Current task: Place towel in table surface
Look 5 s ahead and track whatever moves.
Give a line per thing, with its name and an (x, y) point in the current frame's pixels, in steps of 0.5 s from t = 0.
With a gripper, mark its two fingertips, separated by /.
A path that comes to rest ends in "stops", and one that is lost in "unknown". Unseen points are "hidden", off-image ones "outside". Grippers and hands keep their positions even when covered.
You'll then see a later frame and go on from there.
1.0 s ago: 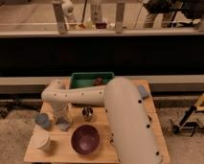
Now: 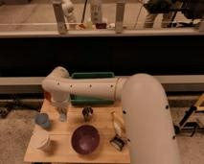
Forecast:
gray-blue towel: (63, 116) (61, 115) (60, 114) (62, 116) (64, 120) (64, 122) stops
robot's right gripper: (64, 112)/(63, 112) (61, 108)/(60, 108) (60, 109)/(58, 109) (62, 112)/(61, 112) (66, 117)/(63, 117) (72, 118)/(54, 119) (74, 117)/(53, 118) (75, 116)/(54, 115) stops

